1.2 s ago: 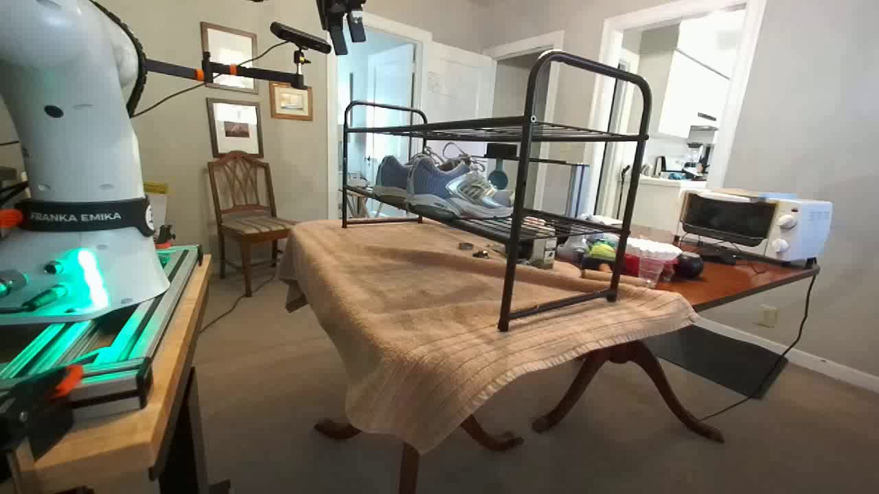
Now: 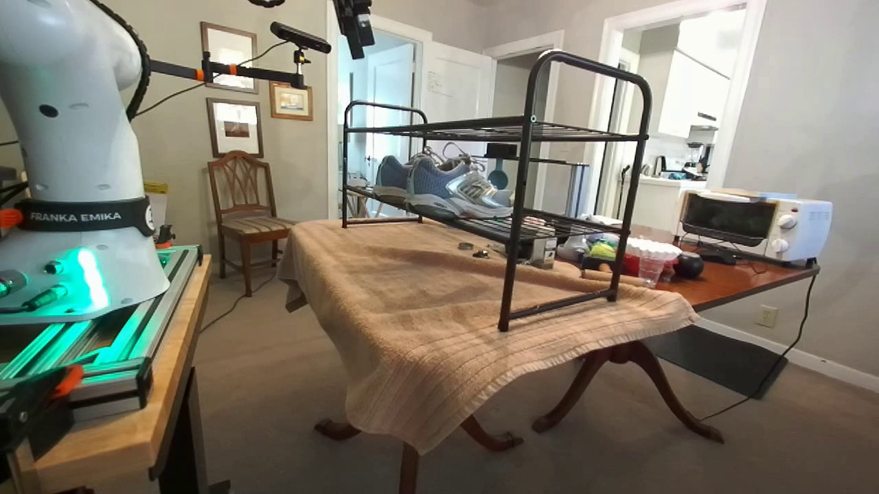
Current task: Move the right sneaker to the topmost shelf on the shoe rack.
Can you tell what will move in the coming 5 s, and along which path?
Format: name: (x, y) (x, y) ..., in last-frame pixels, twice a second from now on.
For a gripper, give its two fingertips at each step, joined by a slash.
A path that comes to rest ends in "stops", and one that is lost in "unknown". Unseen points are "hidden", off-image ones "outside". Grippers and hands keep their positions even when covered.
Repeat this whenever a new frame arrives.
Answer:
blue and silver sneaker: (457, 191) (457, 191) (457, 191) (457, 191) (457, 191) (457, 191) (457, 191) (457, 191) (455, 189) (443, 189) (428, 175)
gripper: (370, 47)/(360, 60) (403, 80)/(397, 88) (410, 112)/(404, 116) (421, 127)/(412, 128) (433, 145)/(425, 145) (435, 162)/(426, 160) (438, 174)/(432, 171) (434, 188)/(432, 185) (428, 193)/(428, 192) (410, 190)/(411, 190) (393, 167)/(395, 168)

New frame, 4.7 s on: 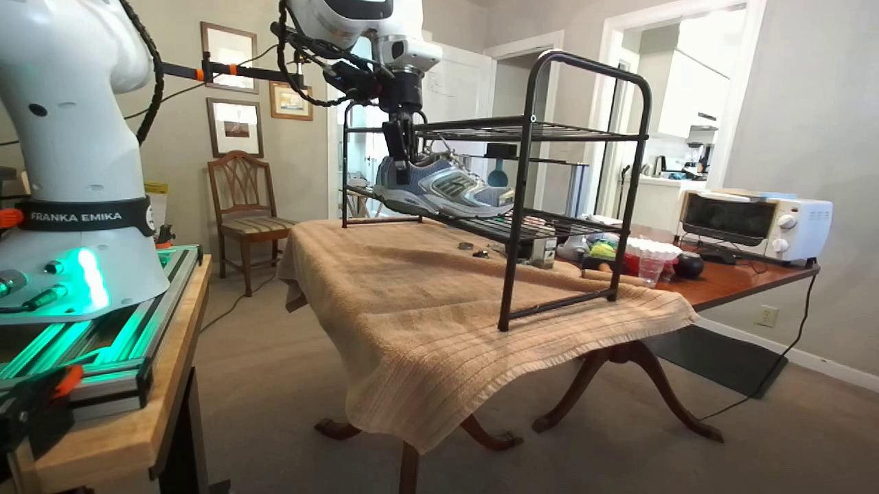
blue and silver sneaker: (438, 187) (423, 169) (392, 136) (359, 103) (349, 65) (373, 39) (442, 33) (478, 52) (497, 70) (501, 84) (496, 91)
gripper: (404, 184)/(406, 185) (382, 156)/(384, 157) (343, 117)/(346, 120) (319, 73)/(321, 77) (308, 35)/(310, 39) (333, 13)/(335, 17) (409, 20)/(409, 23) (454, 46)/(452, 48) (483, 63)/(481, 65) (493, 76)/(487, 80) (504, 45)/(491, 60)

